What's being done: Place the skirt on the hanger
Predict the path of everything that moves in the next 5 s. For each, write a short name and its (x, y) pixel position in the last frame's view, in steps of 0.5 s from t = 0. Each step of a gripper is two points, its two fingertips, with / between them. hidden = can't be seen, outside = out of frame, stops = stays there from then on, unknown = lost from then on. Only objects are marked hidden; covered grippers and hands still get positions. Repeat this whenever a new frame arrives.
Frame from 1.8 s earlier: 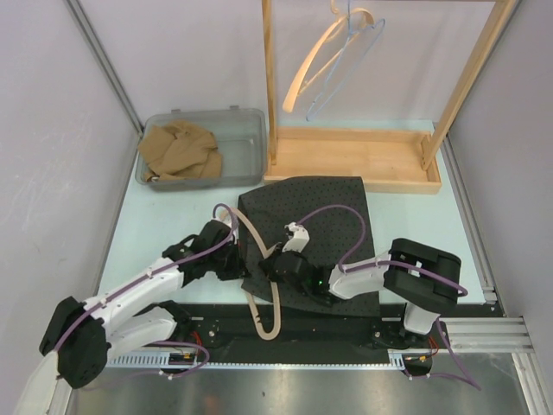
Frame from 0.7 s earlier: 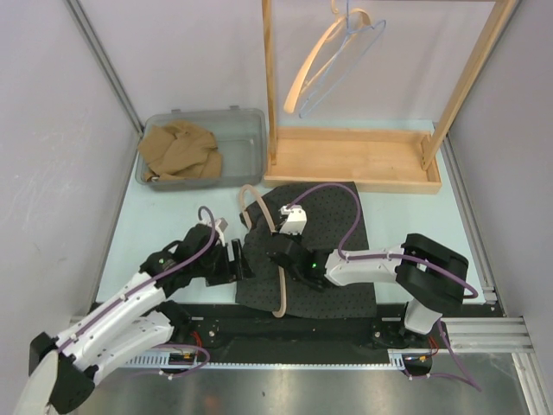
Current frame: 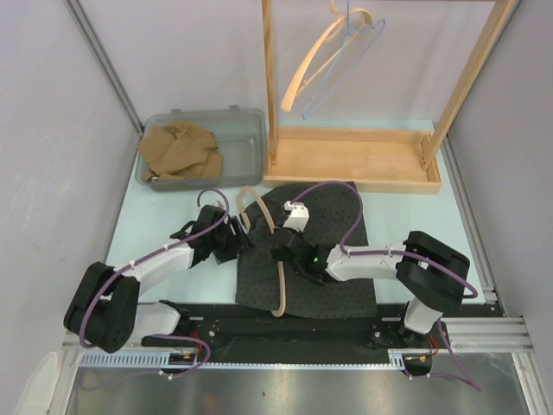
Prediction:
dark grey dotted skirt: (308, 251) (308, 251) (299, 252) (291, 252) (289, 252) (288, 252) (289, 252) (293, 255) (295, 275) (292, 307) (284, 309)
beige hanger with thick hook: (270, 247) (271, 248) (273, 249) (280, 248) (287, 248) (291, 249) (295, 249) (303, 244) (306, 250) (299, 268) (288, 270)
robot's left gripper: (237, 255)/(253, 246) (255, 243)/(255, 243) (246, 235)/(246, 235) (233, 242)/(233, 242) (227, 254)/(227, 254) (226, 253)/(226, 253) (222, 254)/(227, 251) (207, 224)/(231, 218) (223, 184)/(243, 204) (259, 221)/(251, 251) (264, 248)/(258, 266)
robot's right gripper: (272, 242)/(272, 242) (275, 245)/(275, 245) (273, 246)/(273, 246) (282, 238)/(282, 238) (288, 242)/(289, 242) (291, 240)/(292, 240) (293, 242)/(293, 242) (298, 230)/(299, 230) (309, 241)/(309, 241) (297, 272)/(297, 271) (287, 278)/(287, 278)

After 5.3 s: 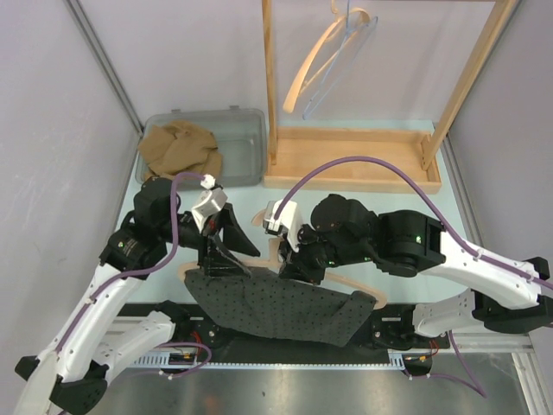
dark grey dotted skirt: (278, 307) (281, 308) (260, 294) (255, 302) (255, 309) (298, 268) (361, 205) (389, 156) (396, 123) (398, 102) (405, 92)
beige hanger with thick hook: (283, 268) (283, 268) (267, 262) (256, 267) (257, 260) (309, 225) (383, 181) (414, 131) (423, 94) (433, 75) (442, 64)
robot's left gripper: (260, 255)/(254, 273) (260, 263)/(260, 263) (248, 264)/(248, 264) (234, 271)/(234, 271) (234, 266)/(234, 266) (205, 187)/(232, 213) (196, 179)/(227, 198) (202, 179)/(233, 197) (209, 184)/(238, 200) (215, 188)/(242, 204) (219, 186)/(247, 200)
robot's right gripper: (280, 271)/(280, 271) (282, 269)/(282, 269) (298, 274)/(304, 247) (309, 275)/(314, 249) (308, 272)/(308, 272) (349, 233)/(349, 233) (405, 204)/(405, 204) (420, 151)/(421, 151) (428, 113)/(428, 113) (437, 76)/(437, 76) (444, 76)/(444, 76)

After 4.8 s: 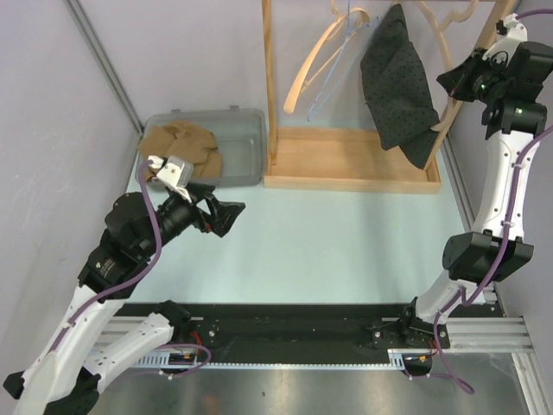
dark grey dotted skirt: (398, 90) (414, 96) (431, 102) (443, 105) (437, 99) (431, 97) (428, 100) stops
beige hanger with thick hook: (438, 65) (446, 64) (455, 62) (460, 62) (450, 65) (442, 65) (440, 66) (444, 67) (448, 65) stops
brown skirt with white lining: (181, 152) (181, 152) (181, 152) (181, 152) (181, 152) (181, 152) (182, 152) (184, 152) (181, 151) (183, 161) (236, 210)
robot's left gripper: (217, 187)/(244, 202) (221, 186)/(248, 200) (217, 186)/(245, 197) (214, 183)/(243, 191) (199, 171)/(229, 165) (179, 163)/(204, 150) (146, 171)/(168, 155) (168, 170)/(169, 170) (166, 130)/(166, 130) (163, 101)/(163, 101) (227, 154)/(227, 154)
robot's right gripper: (442, 78)/(442, 78) (447, 74)/(447, 74) (451, 66)/(463, 71) (475, 46)/(501, 57) (381, 105)/(409, 102) (304, 184)/(327, 176) (293, 186)/(316, 181) (291, 185)/(313, 181) (296, 186)/(318, 183) (315, 181)/(338, 179) (341, 180)/(365, 180)

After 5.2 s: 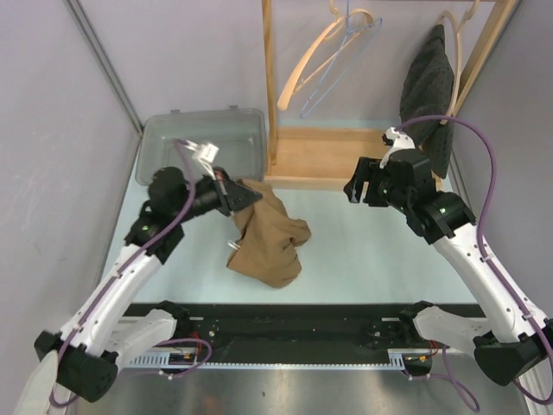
brown skirt with white lining: (268, 237) (276, 241) (276, 242) (275, 242) (275, 241) (274, 241) (273, 240) (274, 240) (277, 240) (279, 240) (283, 239)
robot's left gripper: (262, 194)/(262, 194) (292, 221)/(292, 221) (282, 220)/(290, 223) (254, 202)/(277, 207) (219, 222)/(243, 221) (221, 265)/(243, 259) (224, 265)/(245, 256) (225, 266)/(245, 256) (228, 261)/(247, 251) (247, 247)/(248, 247) (254, 225)/(254, 225)
robot's right gripper: (347, 188)/(370, 189) (354, 198)/(384, 203) (343, 201)/(374, 203) (321, 208)/(350, 204) (290, 214)/(317, 205) (278, 219)/(303, 207) (275, 218)/(300, 204) (274, 222)/(292, 210) (306, 213)/(306, 213) (325, 237)/(325, 237) (327, 250)/(327, 250)

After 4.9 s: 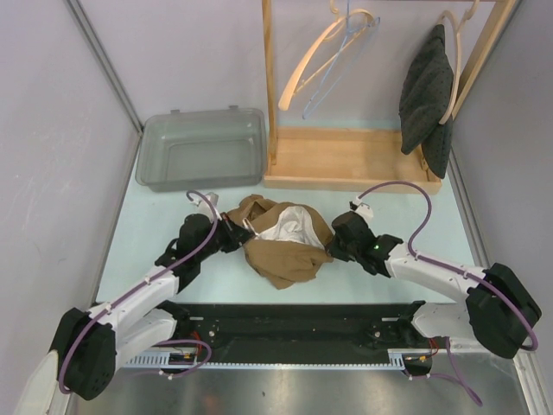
light blue wire hanger: (342, 62) (342, 62) (342, 62) (342, 62) (342, 62) (344, 59) (360, 57) (375, 81) (350, 154) (313, 196) (293, 207)
light orange curved hanger: (324, 54) (324, 54) (324, 54) (324, 54) (324, 54) (321, 54) (312, 54) stops
robot's left gripper: (252, 232)/(252, 232) (254, 224)/(254, 224) (238, 231)/(255, 230) (222, 223)/(243, 221) (213, 223)/(236, 220) (213, 223)/(236, 220) (215, 221)/(238, 218) (216, 208)/(241, 205) (243, 181)/(265, 187) (267, 187)/(277, 192) (262, 190)/(267, 192)
robot's right gripper: (328, 248)/(328, 248) (320, 242)/(335, 247) (329, 189)/(357, 193) (331, 105)/(359, 108) (316, 58)/(342, 61) (330, 66)/(334, 67) (353, 61)/(353, 61) (370, 91)/(370, 91) (355, 186)/(355, 186) (326, 224)/(326, 224) (312, 222)/(312, 222)

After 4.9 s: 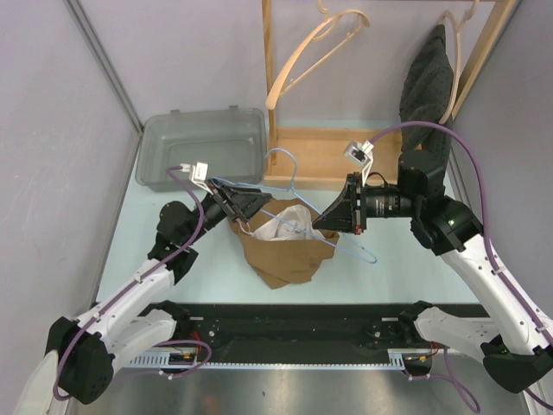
light blue wire hanger: (295, 209) (287, 199) (284, 204) (298, 197) (312, 232) (320, 254) (315, 252) (306, 249) (302, 248) stops
robot's left gripper: (261, 190)/(270, 194) (258, 186)/(258, 186) (259, 191)/(259, 191) (253, 204)/(267, 204) (236, 213)/(250, 211) (231, 224)/(240, 221) (238, 218)/(242, 218) (242, 219)/(242, 219) (242, 219)/(242, 219) (241, 220)/(241, 220) (238, 220)/(242, 219)
robot's right gripper: (313, 224)/(313, 224) (310, 213)/(310, 212) (288, 204)/(292, 198) (300, 187)/(300, 187) (316, 220)/(316, 220) (315, 244)/(315, 244) (308, 240)/(308, 240) (296, 236)/(296, 236) (293, 235)/(293, 235) stops

